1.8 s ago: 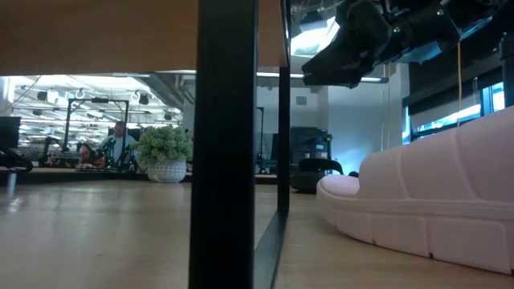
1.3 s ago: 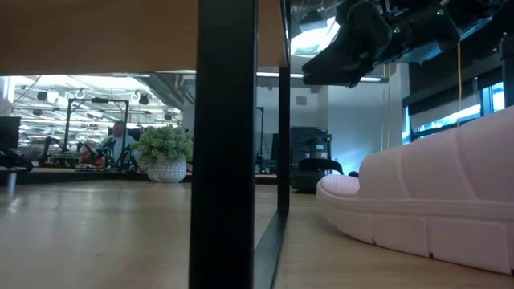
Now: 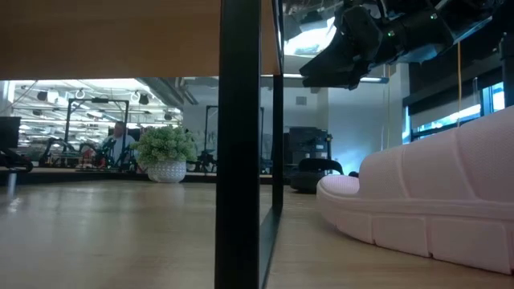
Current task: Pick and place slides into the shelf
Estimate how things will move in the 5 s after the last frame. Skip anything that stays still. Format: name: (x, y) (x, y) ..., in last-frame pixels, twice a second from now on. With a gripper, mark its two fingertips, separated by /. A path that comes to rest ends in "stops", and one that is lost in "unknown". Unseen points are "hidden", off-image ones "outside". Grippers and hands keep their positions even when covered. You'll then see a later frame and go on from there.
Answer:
wooden shelf with black metal frame: (159, 103) (159, 103) (159, 103) (159, 103) (158, 103) (158, 103) (158, 103) (155, 103) (151, 102) stops
robot's left gripper: (31, 16)/(10, 15) outside outside (126, 23)/(108, 6) (102, 58)/(85, 41) (63, 64)/(47, 49) (19, 49)/outside outside outside outside outside

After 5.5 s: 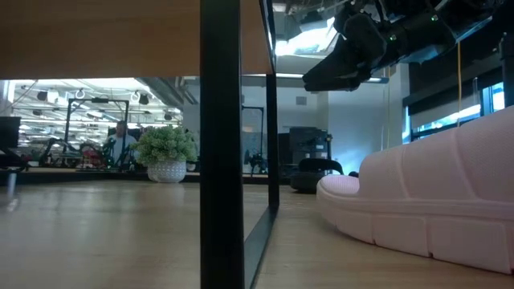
black slide sandal: (316, 177) (316, 177) (316, 177) (316, 177) (316, 177) (317, 177) (319, 176) (319, 161) (308, 123) (297, 86) (291, 66)
robot's left gripper: outside (169, 51)/(161, 42) (220, 37)/(217, 28) (223, 62)/(221, 55) (218, 84)/(217, 80) (216, 90)/(214, 86) (216, 90)/(214, 86) (216, 90)/(214, 86) (218, 85)/(219, 74) (221, 40)/(221, 27) (232, 46)/(233, 36)
robot's right gripper: (304, 79)/(305, 87) (305, 86)/(309, 92) (314, 106)/(323, 106) (321, 124)/(329, 122) (327, 166)/(332, 157) (323, 168)/(329, 158) (325, 165)/(327, 162) (326, 163)/(326, 162) (311, 116)/(311, 115) (289, 67)/(289, 66) (272, 31)/(272, 31)

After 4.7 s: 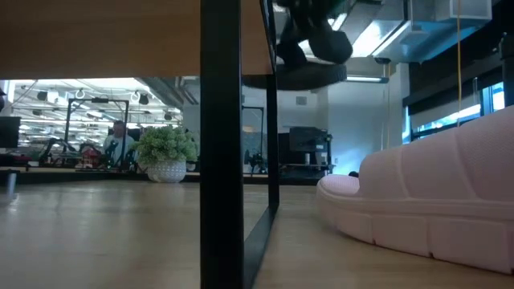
black slide sandal: (293, 71) (290, 63) (286, 55) (283, 51) (280, 55) (277, 59) hidden hidden hidden hidden hidden
robot's left gripper: (225, 33)/(225, 22) (235, 52)/(236, 41) (242, 42)/(242, 30) (243, 33)/(243, 32) (242, 37)/(242, 37) (240, 34)/(240, 34) outside outside outside outside outside
robot's right gripper: (282, 48)/(281, 47) (271, 31)/(270, 30) (263, 27)/(263, 27) (263, 26)/(262, 26) (265, 32)/(263, 25) (280, 25)/(279, 6) (325, 20)/(326, 11) (324, 30)/(327, 22) (329, 60)/(333, 50) (325, 57)/(329, 47) (325, 56)/(329, 47)

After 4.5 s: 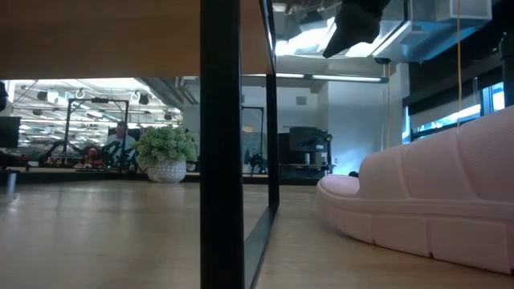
robot's left gripper: outside outside (45, 9)/(41, 1) (48, 17)/(44, 9) (54, 29)/(39, 1) (127, 24)/(114, 0) (183, 44)/(174, 32) (162, 67)/(154, 54) (135, 62)/(126, 47) (113, 53)/(102, 34) (91, 44)/(79, 22)

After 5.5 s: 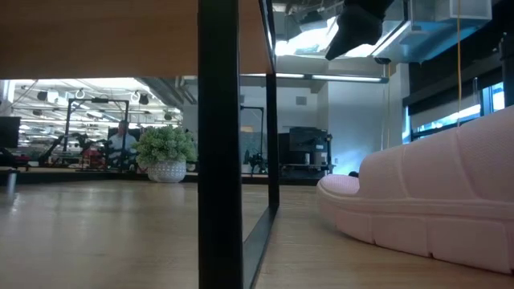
robot's left gripper: (59, 37)/(41, 13) (58, 21)/outside outside outside outside outside outside outside outside outside (240, 18)/(225, 8)
robot's right gripper: (328, 59)/(332, 49) (328, 59)/(332, 49) (328, 59)/(332, 49) (328, 59)/(332, 49) (328, 59)/(332, 49) (328, 59)/(332, 49) (328, 59)/(332, 49) (327, 63)/(328, 60) (326, 62)/(326, 59) (328, 63)/(326, 60) (342, 91)/(340, 86)

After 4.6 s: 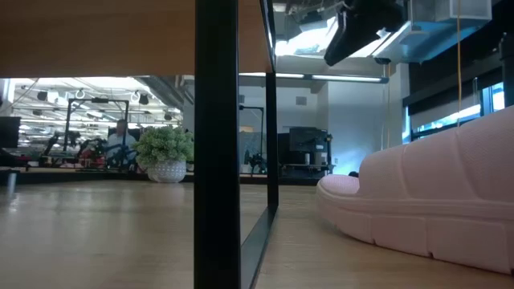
robot's left gripper: outside (244, 26)/(232, 17) (255, 35)/(246, 28) (259, 43)/(252, 38) (256, 50)/(250, 45) (256, 51)/(249, 46) (256, 51)/(249, 46) (256, 51)/(249, 46) (256, 52)/(249, 47) (256, 52)/(249, 47) (252, 75)/(254, 65)
robot's right gripper: (329, 64)/(326, 60) (351, 97)/(350, 91) (370, 114)/(368, 106) (385, 126)/(379, 117) (385, 145)/(379, 137) (404, 165)/(394, 153) (400, 161)/(392, 150) (401, 164)/(396, 155) (399, 166)/(396, 161) (389, 158)/(389, 158) (359, 122)/(359, 122)

